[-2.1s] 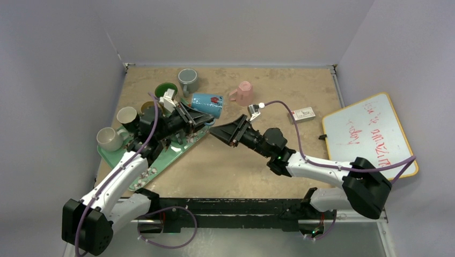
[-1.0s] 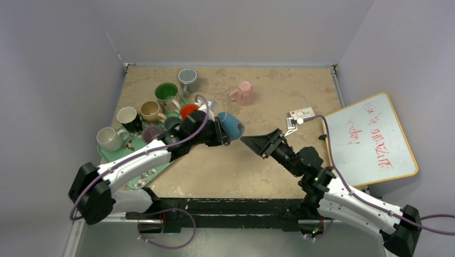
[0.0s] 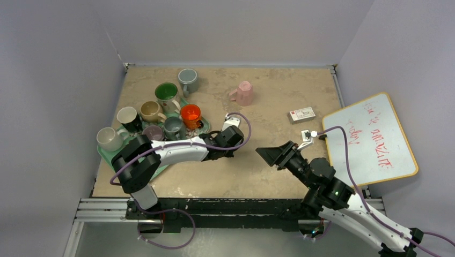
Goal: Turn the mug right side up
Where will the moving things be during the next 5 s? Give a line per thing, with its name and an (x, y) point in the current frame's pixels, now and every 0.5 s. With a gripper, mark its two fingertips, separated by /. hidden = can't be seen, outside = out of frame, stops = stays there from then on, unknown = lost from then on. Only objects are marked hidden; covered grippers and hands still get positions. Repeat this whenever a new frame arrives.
blue mug with red flower: hidden hidden (235, 140) (242, 133) (249, 129) (258, 130) (259, 130) (257, 133) (251, 129) (229, 131) (203, 135)
robot's left gripper: (227, 148)/(230, 149) (229, 144)/(231, 145) (231, 142)/(234, 142) (239, 141)/(241, 140) (246, 137)/(247, 136) (255, 138)/(257, 137) (256, 140)/(257, 139) (253, 143)/(254, 141) (226, 142)/(235, 138) (171, 107)/(186, 107) (146, 99)/(162, 106)
robot's right gripper: (257, 149)/(262, 149) (256, 149)/(262, 149) (247, 153)/(253, 155) (243, 149)/(246, 151) (249, 148)/(250, 151) (252, 145)/(253, 148) (256, 142)/(255, 144) (254, 144)/(254, 145) (251, 144)/(253, 144) (231, 142)/(233, 142) (202, 146)/(203, 144)

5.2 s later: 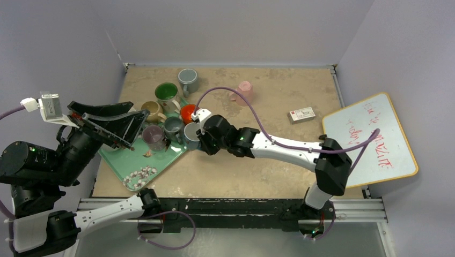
blue mug with red flower: (194, 136) (191, 135) (189, 132) stops
robot's left gripper: (134, 101)/(149, 109) (118, 107)/(131, 116) (119, 108)/(132, 117) (119, 108)/(132, 117) (122, 108)/(135, 117) (123, 109)/(136, 117) (125, 108)/(139, 117) (136, 109)/(155, 114) (161, 114)/(187, 118) (175, 89)/(194, 90) (185, 81)/(197, 81)
robot's right gripper: (202, 146)/(204, 145) (198, 138)/(200, 137) (198, 139)/(200, 137) (192, 141)/(198, 138) (187, 142)/(193, 138) (187, 141)/(195, 137) (177, 143)/(186, 140) (187, 143)/(198, 140) (219, 111)/(232, 111) (245, 128)/(257, 127) (248, 130)/(260, 128)

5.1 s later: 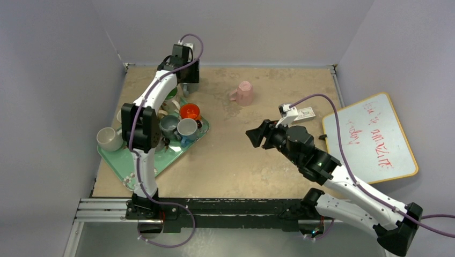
large grey mug: (188, 80) (188, 80) (188, 80) (188, 80) (190, 82) (193, 86) (198, 89) (208, 94) (215, 98) (218, 101) (220, 103)
robot's left gripper: (186, 80)/(197, 80) (185, 81)/(193, 81) (185, 86)/(192, 86) (186, 87)/(192, 87) (188, 90)/(191, 90) (190, 95)/(193, 94) (197, 94)/(200, 93) (206, 98)/(208, 97) (214, 104)/(215, 102) (218, 109)/(219, 107) (218, 109)/(220, 107)
robot's right gripper: (247, 131)/(259, 129) (247, 134)/(259, 132) (247, 134)/(259, 132) (247, 135)/(259, 133) (248, 135)/(259, 133) (249, 140)/(261, 139) (250, 142)/(261, 142) (245, 137)/(256, 135) (228, 126)/(238, 116) (217, 124)/(224, 114) (217, 114)/(222, 106)

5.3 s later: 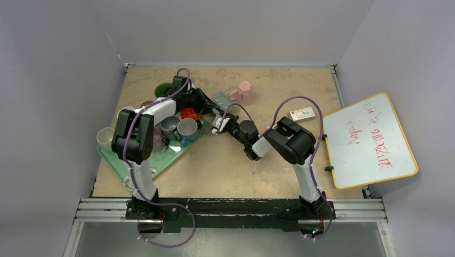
large grey mug: (222, 104) (224, 109) (228, 120) (237, 139) (243, 155) (234, 166) (225, 167) (218, 164) (212, 161) stops
robot's left gripper: (217, 109)/(219, 107) (216, 108)/(219, 104) (213, 92)/(218, 87) (201, 106)/(207, 110) (206, 136)/(210, 143) (184, 118)/(192, 122) (178, 117)/(188, 120) (180, 119)/(188, 123) (188, 119)/(196, 124) (194, 125)/(206, 123) (215, 151)/(228, 140)
robot's right gripper: (217, 112)/(218, 110) (218, 112)/(220, 109) (227, 113)/(230, 111) (236, 134)/(238, 132) (246, 148)/(248, 146) (232, 153)/(234, 154) (234, 155)/(236, 158) (222, 150)/(225, 155) (227, 144)/(234, 154) (259, 140)/(266, 146) (284, 147)/(291, 154)

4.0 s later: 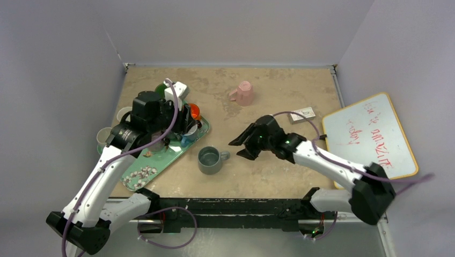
large grey mug: (211, 160) (211, 160) (211, 160) (211, 160) (204, 160) (199, 159) (200, 159) (204, 158) (212, 159) stops
robot's left gripper: (188, 116)/(196, 121) (201, 130)/(213, 127) (217, 152)/(229, 140) (224, 155)/(233, 141) (216, 161)/(224, 150) (208, 165)/(214, 157) (208, 162)/(210, 159) (211, 162)/(213, 159) (221, 163)/(223, 160) (225, 170)/(227, 167) (218, 169)/(223, 164)
robot's right gripper: (231, 143)/(238, 152) (263, 142)/(270, 148) (286, 147)/(293, 154) (288, 149)/(295, 156) (289, 151)/(296, 157) (286, 151)/(294, 157) (286, 151)/(293, 157) (282, 149)/(292, 158) (279, 149)/(292, 160) stops

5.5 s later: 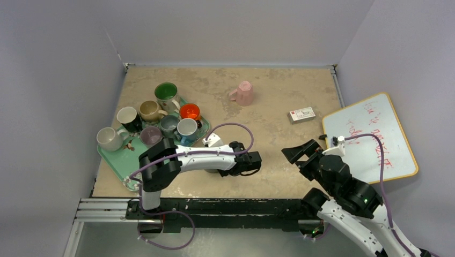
large grey mug: (213, 159) (216, 141) hidden hidden hidden hidden (127, 158) stops
robot's left gripper: (219, 167)/(221, 165) (221, 155)/(224, 154) (196, 122)/(199, 120) (146, 126)/(148, 123) (132, 143)/(133, 139) (125, 157)/(126, 153) (128, 158)/(128, 155) (130, 158)/(131, 155) (130, 158)/(130, 152) (129, 156)/(131, 149) (122, 140)/(127, 124)

